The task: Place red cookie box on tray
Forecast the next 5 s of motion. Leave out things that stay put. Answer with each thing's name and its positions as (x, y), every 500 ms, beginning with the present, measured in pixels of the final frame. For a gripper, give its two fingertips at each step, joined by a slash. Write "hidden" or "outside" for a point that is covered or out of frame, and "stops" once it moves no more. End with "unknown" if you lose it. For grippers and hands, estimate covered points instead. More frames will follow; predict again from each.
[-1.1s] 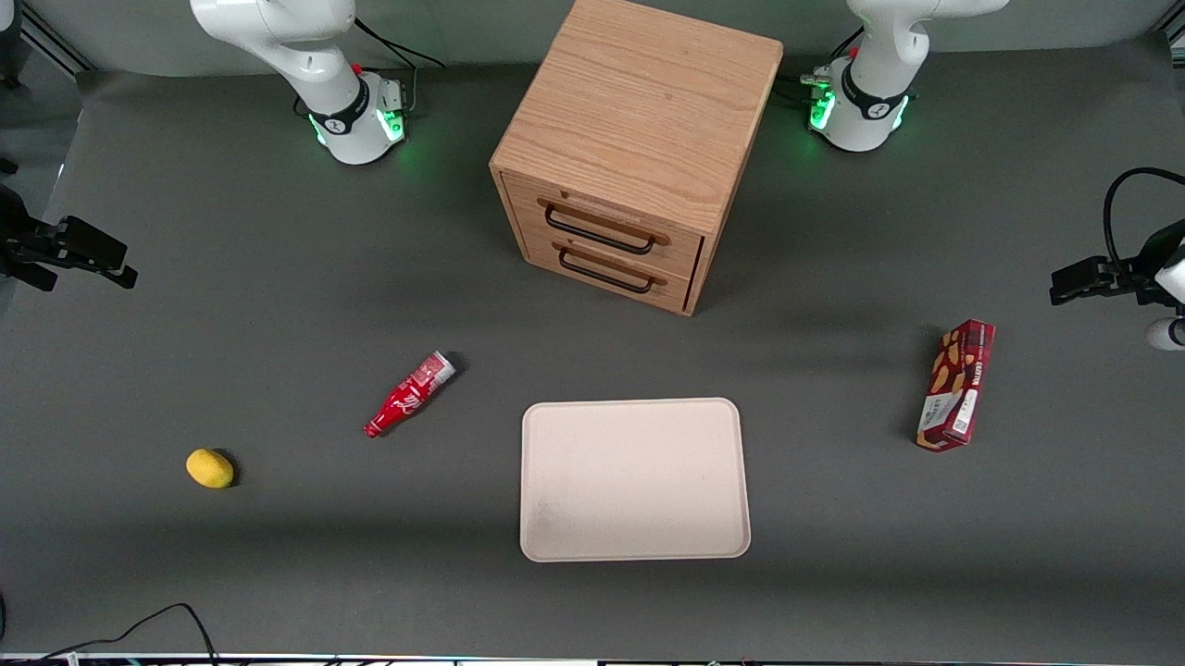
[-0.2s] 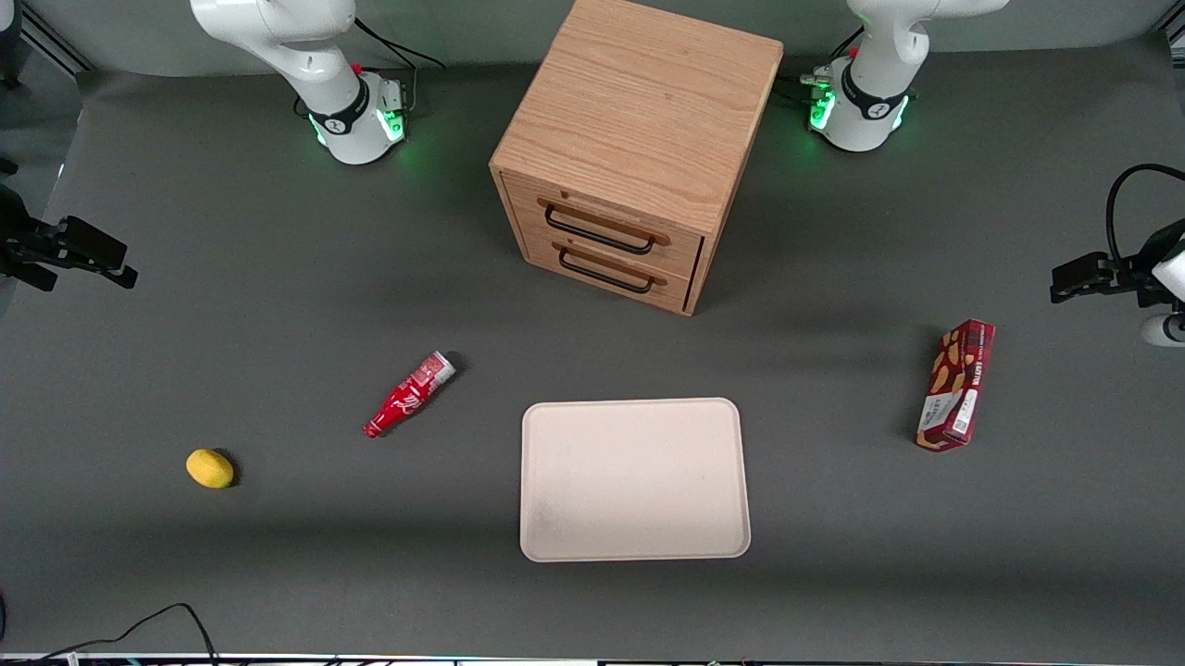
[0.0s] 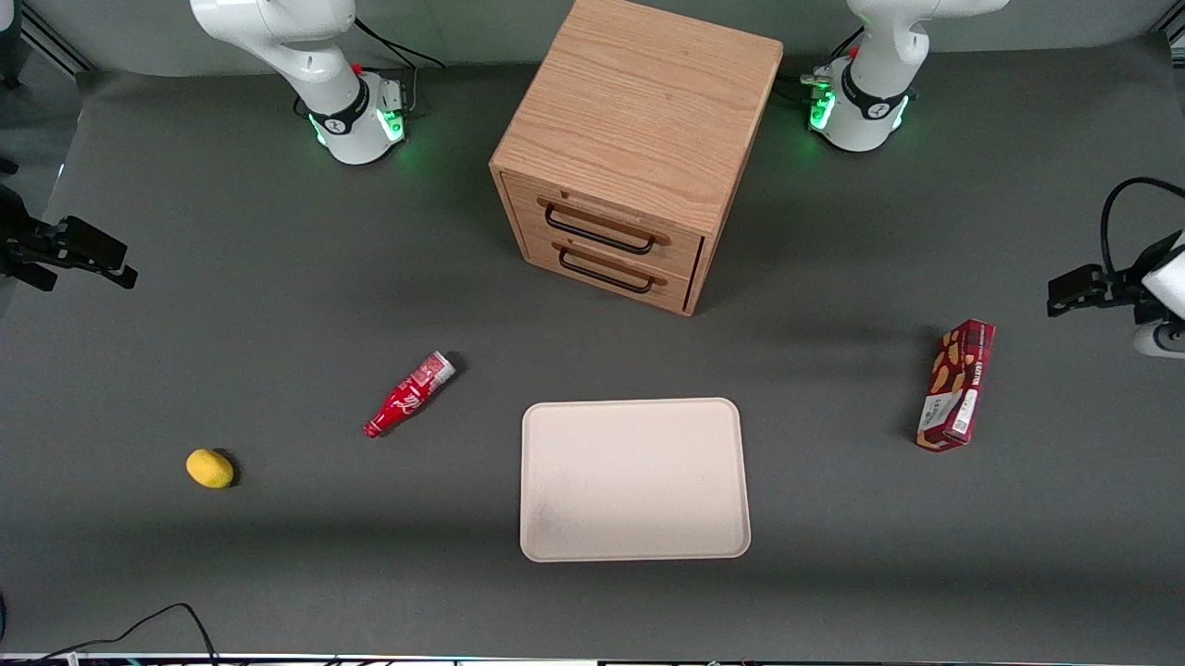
red cookie box: (955, 385) (955, 385) (955, 385) (955, 385) (953, 386) (964, 380) (1011, 360) (979, 363) (903, 378) (794, 444) (736, 489)
gripper: (1052, 311)/(1133, 317) (992, 354)/(1060, 365) (945, 362)/(1003, 377) (938, 369)/(992, 388) (940, 375)/(980, 391) (957, 384)/(961, 386) (993, 376)/(997, 378) (1082, 328)/(1087, 330) (951, 364)/(956, 365) (768, 455)/(772, 455) (735, 496)/(738, 496)

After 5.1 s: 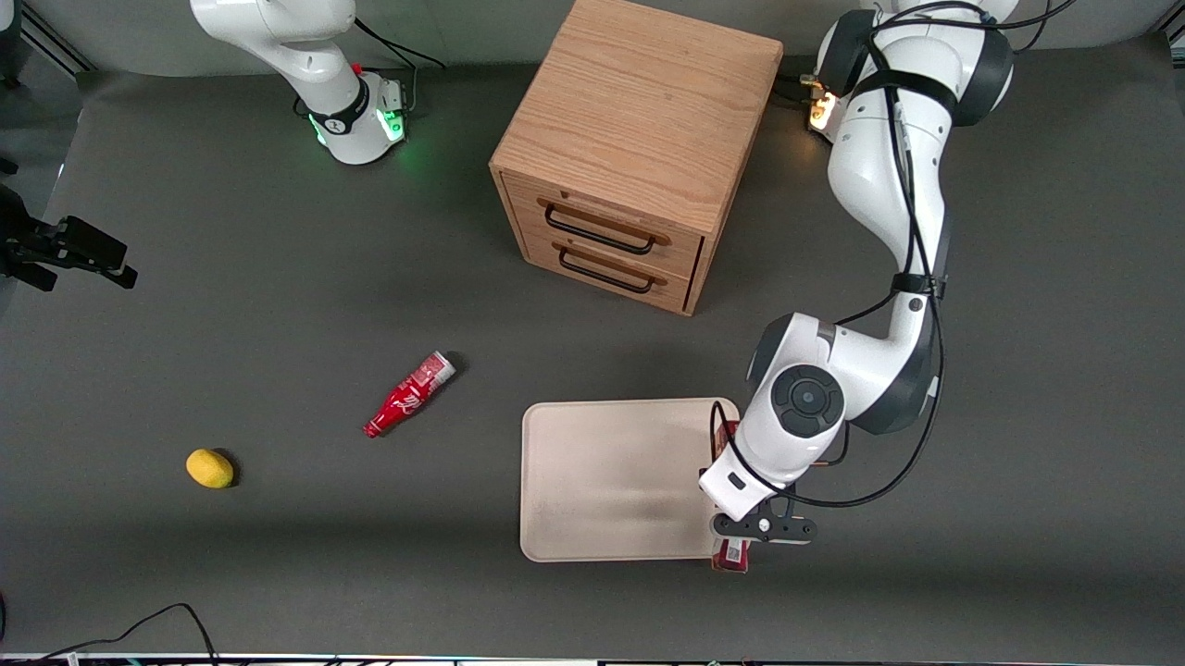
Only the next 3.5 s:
gripper: (734, 497)/(737, 498) (720, 499)/(723, 499) (707, 498)/(733, 498) (695, 496)/(751, 498) (741, 477)/(803, 480) (913, 421)/(991, 426) (1030, 331)/(1113, 336) (1077, 303)/(1161, 305)

